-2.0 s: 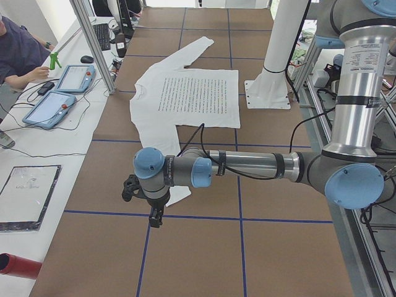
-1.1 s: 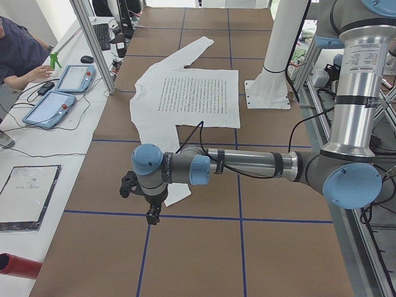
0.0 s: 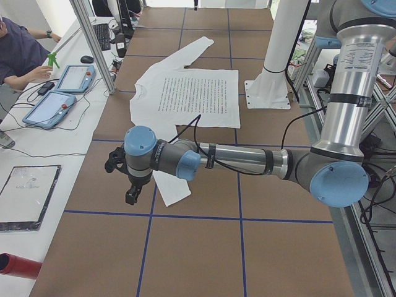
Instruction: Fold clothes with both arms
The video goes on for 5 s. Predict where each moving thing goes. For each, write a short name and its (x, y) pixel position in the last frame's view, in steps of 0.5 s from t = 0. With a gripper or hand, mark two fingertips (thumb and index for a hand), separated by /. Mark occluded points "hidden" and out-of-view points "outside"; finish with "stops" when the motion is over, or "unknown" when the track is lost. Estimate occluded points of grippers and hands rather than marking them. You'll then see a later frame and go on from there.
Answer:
green-handled reacher stick: (63, 45) (63, 45) (62, 46) (61, 46) (61, 46) (60, 46) (60, 46) (59, 46) (48, 40) (22, 28) hidden
hand on the left: (51, 66)/(54, 69) (50, 66)/(53, 69) (49, 65)/(52, 68) (48, 65)/(51, 68) (47, 65)/(50, 69) (47, 65)/(50, 69) (47, 65)/(50, 69) (47, 64)/(50, 69) (38, 60)/(42, 64) (16, 48)/(23, 51) (10, 46)/(16, 49)
hand on the right: (58, 41)/(62, 39) (70, 35)/(79, 32) (75, 34)/(82, 32) (75, 34)/(83, 33) (75, 35)/(82, 33) (75, 34)/(81, 33) (73, 33)/(80, 31) (72, 31)/(78, 30) (58, 23)/(62, 20) (29, 6)/(26, 1) outside
robot's left gripper: (135, 200)/(146, 180) (133, 198)/(146, 178) (135, 198)/(147, 178) (137, 195)/(149, 176) stops
robot's right gripper: (197, 11)/(196, 7) (198, 21)/(198, 18) (201, 31)/(200, 26) (203, 37)/(203, 32) (204, 38)/(204, 33) (207, 41)/(206, 35) (207, 41)/(207, 37) (206, 40)/(206, 39) (204, 38)/(204, 38) (197, 35)/(197, 35) (182, 35)/(182, 35)

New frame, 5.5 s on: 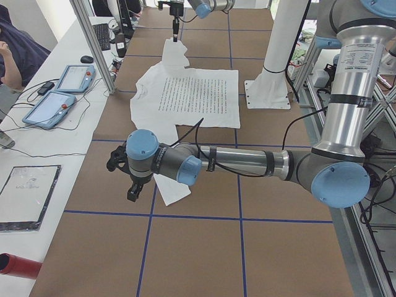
hand on the left: (5, 43)/(8, 47) outside outside outside outside outside outside outside (2, 52)/(6, 56) stops
robot's left gripper: (136, 196)/(147, 176) (137, 198)/(148, 178) (137, 200)/(148, 180) (135, 199)/(146, 178) (134, 197)/(145, 177) (137, 194)/(146, 174) (153, 195)/(158, 176) (167, 197)/(169, 179) (176, 198)/(176, 181) (178, 202)/(179, 185) (178, 205)/(182, 189)
robot's right gripper: (176, 44)/(176, 44) (180, 64)/(180, 64) (176, 83)/(176, 83) (173, 100)/(172, 99) (175, 107)/(173, 101) (177, 101)/(176, 94) (177, 77)/(178, 69) (180, 51)/(180, 44) (184, 41)/(183, 34) (186, 39)/(185, 33) (187, 39)/(185, 32)

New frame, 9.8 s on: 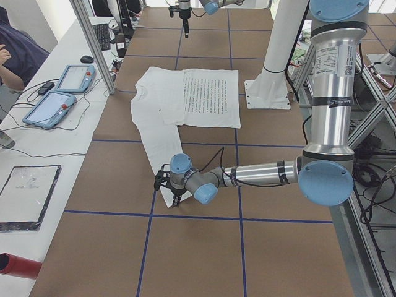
white long-sleeved printed shirt: (178, 107) (178, 106) (178, 106) (179, 105) (181, 102) (183, 99) stops
hand on the left: (5, 45)/(11, 57) (5, 45)/(11, 57) (5, 45)/(12, 57) (6, 45)/(12, 58) (7, 45)/(13, 57) (9, 45)/(14, 57) (13, 46)/(17, 57) (17, 46)/(20, 58) stops
hand on the right: outside outside outside outside outside outside outside (44, 18)/(48, 21) (46, 22)/(50, 25) (47, 25)/(51, 28) (49, 24)/(53, 26)
robot's left gripper: (177, 204)/(179, 194) (178, 197)/(179, 193) (178, 189)/(179, 188) (169, 161)/(169, 160) (168, 112)/(168, 112) (173, 72)/(173, 72) (178, 53)/(178, 52) (185, 55)/(185, 54) (181, 62)/(181, 62) (188, 66)/(188, 66) (191, 66)/(191, 66)
robot's right gripper: (188, 38)/(186, 32) (188, 38)/(186, 32) (188, 39)/(186, 32) (188, 37)/(187, 30) (191, 34)/(190, 27) (194, 33)/(192, 26) (194, 33)/(193, 26) (193, 34)/(192, 27) (192, 35)/(192, 28) stops

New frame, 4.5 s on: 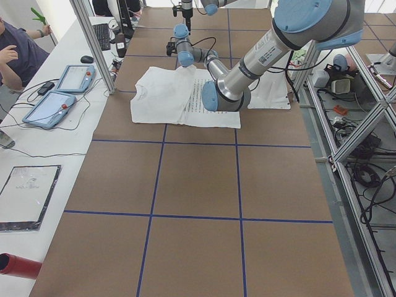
hand on the right: (48, 25)/(51, 28) (49, 24)/(53, 26) (51, 24)/(55, 26) (52, 26)/(56, 28) (53, 30)/(57, 32) (54, 34)/(58, 36) (55, 39)/(59, 41) stops
robot's left gripper: (189, 66)/(189, 66) (191, 66)/(191, 66) (189, 65)/(191, 57) (188, 71)/(190, 59) (186, 85)/(188, 72) (192, 98)/(194, 86) (203, 109)/(205, 97) stops
robot's right gripper: (190, 36)/(189, 29) (190, 36)/(189, 29) (189, 36)/(188, 29) (189, 37)/(188, 31) (193, 42)/(193, 36) (202, 45)/(202, 39) (212, 55)/(213, 49) (226, 67)/(227, 60) (233, 73)/(234, 66) stops

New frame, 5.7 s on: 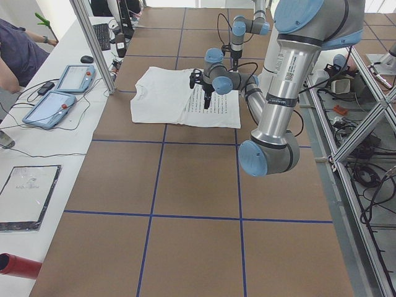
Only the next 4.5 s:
robot's left gripper: (206, 109)/(207, 97) (206, 109)/(207, 97) (206, 109)/(207, 96) (210, 118)/(211, 105) (228, 126)/(227, 114) (235, 128)/(233, 117) (236, 131)/(234, 120) (236, 130)/(235, 121) stops

